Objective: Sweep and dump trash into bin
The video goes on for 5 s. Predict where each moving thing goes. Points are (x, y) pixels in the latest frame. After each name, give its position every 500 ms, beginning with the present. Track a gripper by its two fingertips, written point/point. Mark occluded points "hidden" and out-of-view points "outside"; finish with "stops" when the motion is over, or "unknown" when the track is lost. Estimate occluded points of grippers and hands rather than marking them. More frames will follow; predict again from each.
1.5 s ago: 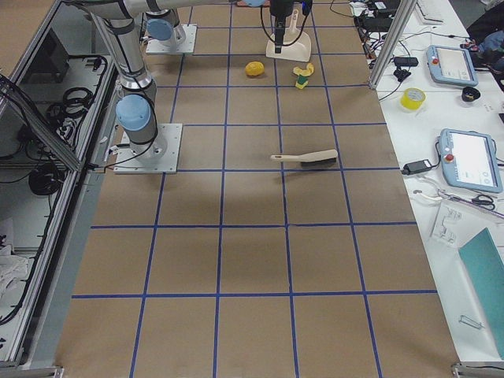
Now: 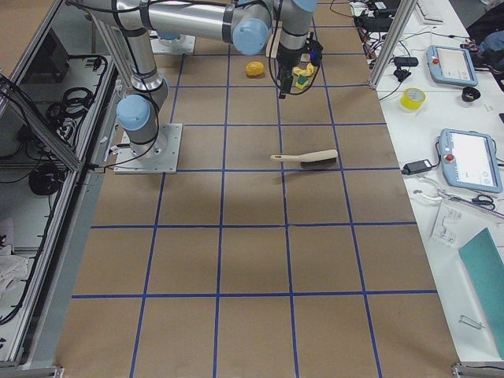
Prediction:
cream hand brush with black bristles: (309, 158) (309, 158) (309, 158) (309, 158) (309, 158) (309, 158) (309, 159) (308, 144) (307, 121) (303, 102) (298, 90)
robot's left gripper: outside (293, 1)/(277, 4) (297, 8)/(281, 10) (299, 11)/(283, 12) (301, 14)/(285, 15) (299, 19)/(283, 19) (298, 21)/(285, 21) stops
robot's right gripper: (280, 80)/(282, 98) (281, 125)/(287, 143) (282, 142)/(288, 161) (282, 149)/(287, 168) (281, 153)/(285, 169) (281, 155)/(283, 167) (281, 158)/(282, 164) (286, 149)/(287, 154) (287, 114)/(286, 119) (273, 88)/(272, 92) (270, 80)/(269, 84)

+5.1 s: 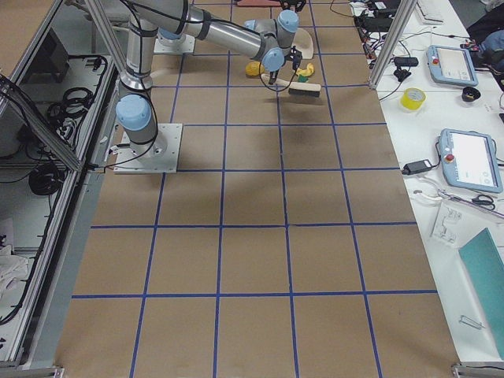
cream hand brush with black bristles: (297, 87) (297, 83) (297, 77) (297, 70) (293, 60) (290, 50) (287, 42) (288, 42) (289, 42) (292, 43) (296, 45)
curved yellow bread piece: (304, 70) (304, 70) (302, 69) (298, 64) hidden hidden hidden hidden (302, 51) stops
robot's right gripper: (272, 79)/(271, 83) (276, 76)/(276, 80) (274, 72)/(273, 76) (273, 62)/(272, 65) (270, 49)/(268, 53) (265, 37)/(264, 40) (262, 32)/(261, 35) (262, 29)/(261, 32) (264, 35)/(263, 38) (266, 44)/(266, 48) (273, 51)/(273, 54)

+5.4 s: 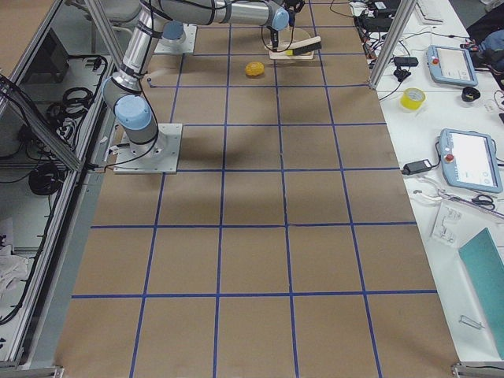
cream hand brush with black bristles: (300, 46) (292, 44) (284, 41) (274, 39) (275, 39) (280, 39) (283, 38) (275, 37) (266, 36) (258, 35) (250, 38)
cream dustpan: (291, 41) (291, 41) (291, 41) (291, 41) (291, 41) (291, 41) (291, 40) (290, 35) (289, 29) (286, 24) (271, 23)
curved yellow bread piece: (303, 51) (303, 51) (302, 50) (302, 50) (302, 50) (302, 50) (302, 49) (301, 43) (300, 37) (296, 31) (280, 31)
yellow and green sponge: (291, 52) hidden hidden hidden hidden hidden (264, 47) stops
robot's left gripper: (293, 20)/(287, 20) (293, 20)/(287, 20) (293, 20)/(287, 20) (293, 20)/(287, 20) (293, 20)/(287, 20) (293, 20)/(287, 20) (293, 20)/(287, 20) (294, 18)/(288, 18) (296, 10)/(291, 10) (291, 2)/(285, 2) (276, 4)/(271, 3)
robot's right gripper: (274, 48)/(274, 51) (268, 39)/(268, 42) (260, 32)/(258, 36) (249, 28)/(247, 31) (242, 26)/(240, 29) (254, 29)/(252, 33) (260, 26)/(258, 30) (253, 23)/(250, 26) (246, 20)/(242, 23) (242, 16)/(238, 18) (234, 19)/(231, 21)

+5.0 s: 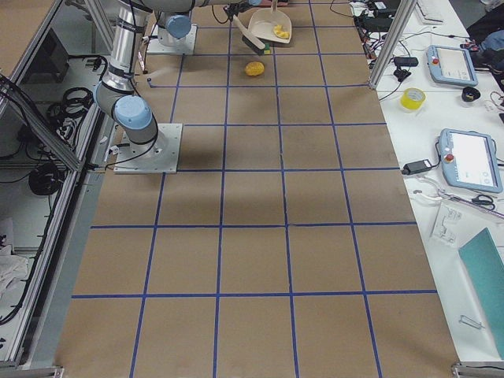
cream hand brush with black bristles: (250, 38) (252, 38) (253, 37) (254, 38) (254, 42) (256, 40) (258, 35) (260, 31) (255, 30) (249, 29) (246, 33)
yellow and green sponge: (264, 50) (264, 50) (264, 50) (264, 50) hidden hidden hidden hidden hidden (260, 38) (260, 38)
robot's right gripper: (234, 19)/(231, 21) (234, 21)/(231, 23) (233, 20)/(230, 22) (233, 23)/(230, 26) (232, 28)/(230, 31) (233, 35)/(231, 38) (240, 25)/(238, 28) (237, 15)/(235, 19) (230, 6)/(227, 9) (226, 8)/(224, 11) (222, 20)/(220, 22)

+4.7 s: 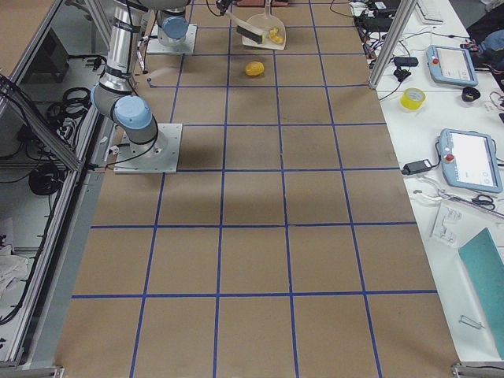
cream hand brush with black bristles: (247, 28) (246, 37) (246, 45) (247, 54) (248, 62) (249, 67) (251, 63) (255, 55) (261, 45) (266, 36) (260, 34)
orange-yellow oval lump: (254, 68) (254, 68) (254, 68) (254, 68) (254, 68) (255, 67) (256, 62) (260, 56) (264, 49) (268, 43) (267, 44)
robot's right gripper: (225, 14)/(222, 16) (222, 23)/(220, 25) (220, 33)/(218, 36) (222, 46)/(221, 48) (224, 54)/(223, 57) (223, 61)/(221, 64) (226, 56)/(224, 60) (233, 44)/(231, 48) (240, 37)/(239, 40) (242, 28)/(240, 32) (237, 26)/(235, 29)

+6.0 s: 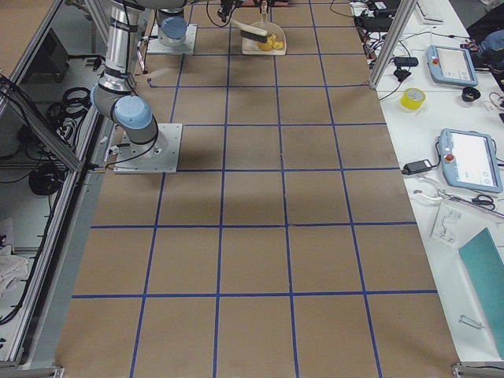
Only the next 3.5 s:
cream hand brush with black bristles: (250, 31) (259, 33) (267, 35) (291, 53) (323, 88) (333, 120) (321, 141) (317, 147)
cream dustpan: (264, 35) (266, 27) (268, 19) hidden hidden hidden hidden hidden
orange-yellow oval lump: (265, 44) (266, 35) (267, 26) hidden hidden hidden hidden hidden
curved yellow bread piece: (276, 42) (277, 34) (279, 27) hidden hidden hidden hidden hidden
yellow and green sponge: (261, 39) (262, 29) (263, 20) hidden hidden hidden hidden hidden
robot's left gripper: (266, 14)/(261, 13) (266, 14)/(260, 14) (269, 4)/(263, 4) outside outside outside outside outside
robot's right gripper: (226, 19)/(224, 22) (217, 10)/(214, 13) (229, 18)/(226, 21) (265, 40)/(263, 43) (296, 80)/(296, 84) (304, 123)/(304, 128) (292, 137)/(293, 142) (289, 142)/(290, 147)

